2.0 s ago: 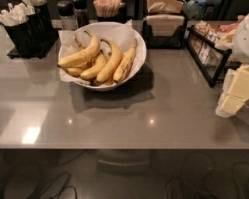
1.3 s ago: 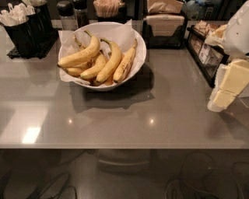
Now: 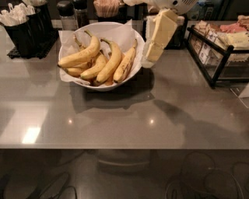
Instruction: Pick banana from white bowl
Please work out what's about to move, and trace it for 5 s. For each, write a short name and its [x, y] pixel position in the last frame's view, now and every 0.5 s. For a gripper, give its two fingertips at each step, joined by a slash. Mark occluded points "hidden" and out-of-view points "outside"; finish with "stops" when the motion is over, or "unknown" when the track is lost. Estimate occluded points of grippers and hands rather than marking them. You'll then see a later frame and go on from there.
robot gripper: [146, 65]/[125, 2] [135, 65]/[115, 6] [114, 61]/[95, 9] [110, 59]/[92, 10] [99, 58]/[83, 13] [97, 57]/[81, 14] [93, 58]/[79, 19] [88, 61]/[73, 21] [86, 64]/[72, 25] [85, 68]/[73, 32] [86, 69]/[75, 34]

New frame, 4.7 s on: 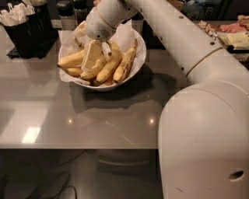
yellow banana: [82, 54] [82, 55] [82, 55] [82, 55] [82, 55] [82, 55] [82, 55] [82, 55] [81, 54] [81, 52] [85, 48]
robot gripper: [85, 69]/[74, 34] [87, 69]/[75, 33] [88, 68]/[76, 32] [88, 65]/[78, 30] [86, 61]/[77, 27] [84, 63]/[75, 29] [81, 68]/[72, 36] [79, 70]/[72, 44] [78, 67]/[73, 49] [79, 63]/[76, 49] [84, 58]/[81, 43]

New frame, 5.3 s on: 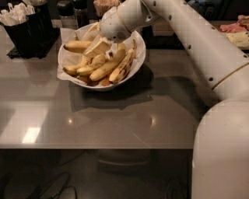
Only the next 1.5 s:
yellow banana: [87, 46] [102, 45] [118, 44] [128, 44]
robot gripper: [86, 55]/[85, 40] [100, 54]/[99, 39] [113, 54]/[113, 38] [121, 54]/[123, 37]

